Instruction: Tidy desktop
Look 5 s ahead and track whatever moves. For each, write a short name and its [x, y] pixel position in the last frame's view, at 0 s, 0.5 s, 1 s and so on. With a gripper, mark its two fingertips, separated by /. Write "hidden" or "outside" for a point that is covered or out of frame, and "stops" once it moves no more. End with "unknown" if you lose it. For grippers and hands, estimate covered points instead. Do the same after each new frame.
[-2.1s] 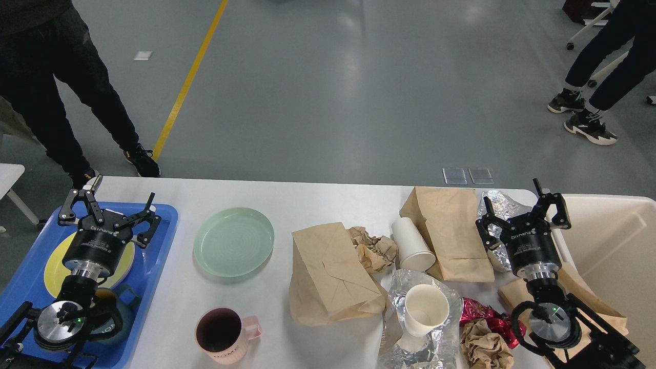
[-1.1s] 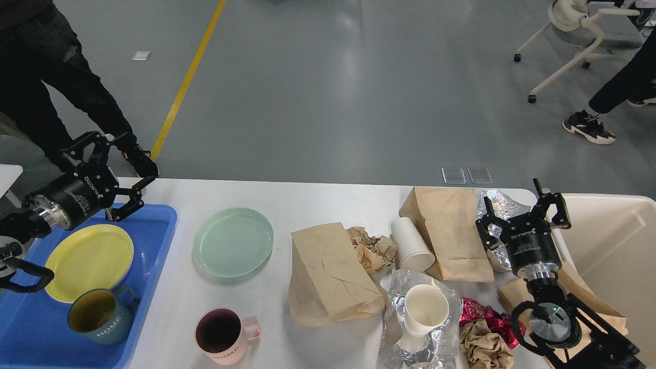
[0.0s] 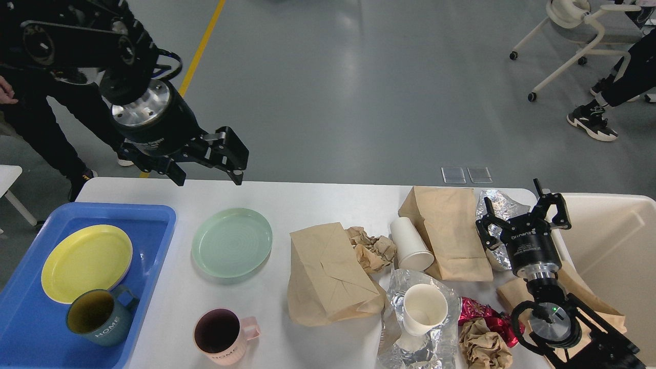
pink mug: [227, 336] [227, 336] [227, 336] [227, 336] [227, 336] [227, 336] [227, 336] [214, 315] [195, 288] [171, 230] [112, 228]
robot's left gripper: [239, 177]/[187, 177] [252, 231]/[189, 236] [249, 236]/[191, 243] [224, 295]/[174, 312] [209, 325]/[166, 346] [215, 335]/[187, 347] [213, 347]/[205, 351] [196, 350]/[196, 350] [176, 311]/[176, 311] [155, 230]/[155, 230] [101, 228]/[101, 228]

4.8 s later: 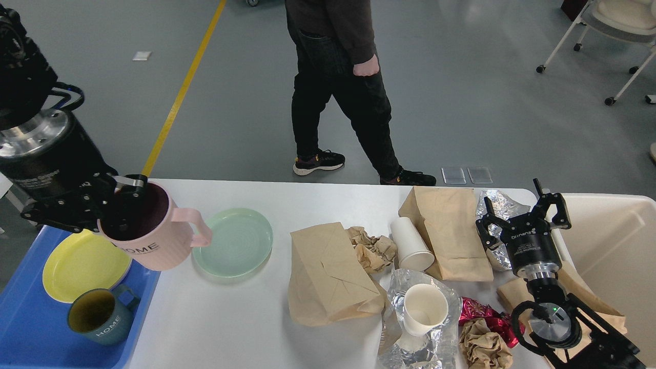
pink mug: [152, 227] [29, 230] [3, 287] [8, 318] [16, 313] [17, 315] [9, 328] [7, 320] [8, 329] stops
robot's left gripper: [132, 235]/[132, 235] [2, 242]/[1, 243] outside outside [7, 318]/outside [6, 314]/outside outside outside outside outside outside

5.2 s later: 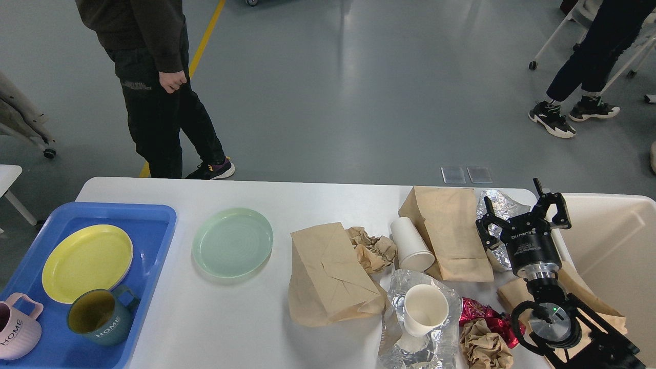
robot's left gripper: outside [51, 234]/outside [141, 183]/[82, 198] [214, 170]/[149, 186] [241, 192]/[179, 209] [197, 223]/[151, 245] [183, 248]/[151, 279] [200, 251]/[177, 284] [217, 243]/[198, 274] [214, 249]/[198, 278] [210, 259]/[204, 269]

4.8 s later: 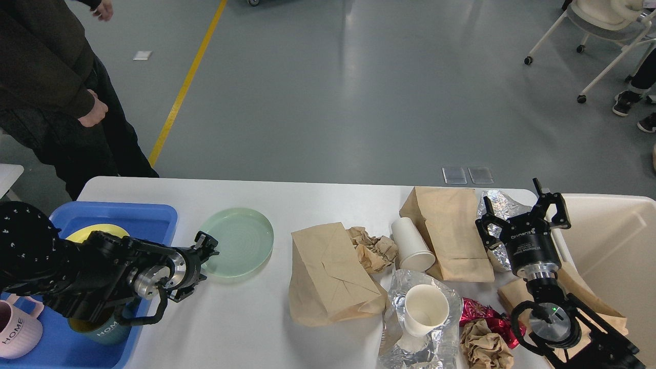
pale green plate: [234, 243] [236, 241] [235, 242] [232, 244] [234, 245] [217, 199] [174, 176] [60, 210] [61, 240] [78, 251] [86, 260]
robot's left gripper: [210, 256]/[202, 271] [210, 264]/[207, 271] [210, 267]/[206, 273] [206, 275]/[206, 275] [209, 279]/[209, 279] [176, 230]/[176, 230] [132, 206]/[132, 206] [11, 239]/[11, 239] [22, 278]/[22, 278] [49, 286]/[46, 289] [51, 266]/[23, 304]

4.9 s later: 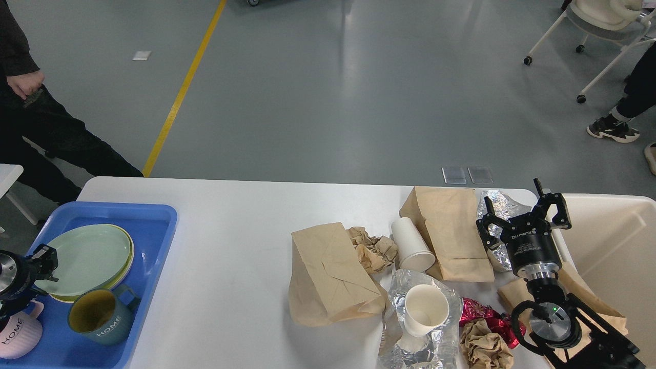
robot's left gripper: [52, 267]/[25, 303] [55, 242]/[26, 282] [63, 97]/[75, 143] [39, 63]/[86, 102] [91, 132]/[138, 156] [88, 145]/[136, 167] [92, 149]/[140, 170] [125, 176]/[168, 194] stops

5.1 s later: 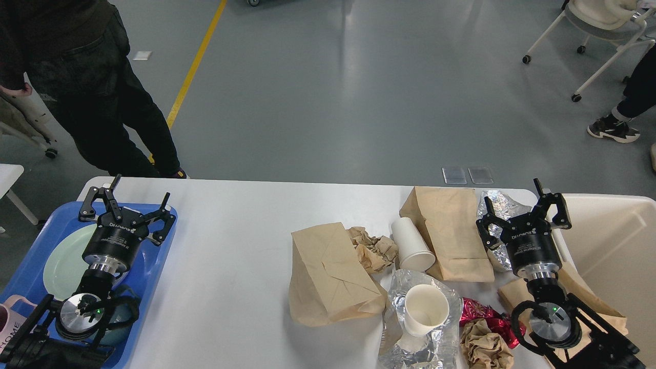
robot's right gripper: [536, 178]/[492, 194] [562, 168]/[514, 183] [579, 182]/[530, 195] [551, 192]/[506, 207] [562, 171]/[516, 187] [553, 128]/[523, 163] [477, 131]/[501, 159] [471, 189]/[526, 198] [533, 225]/[604, 239] [622, 257]/outside [592, 301]/[638, 334]

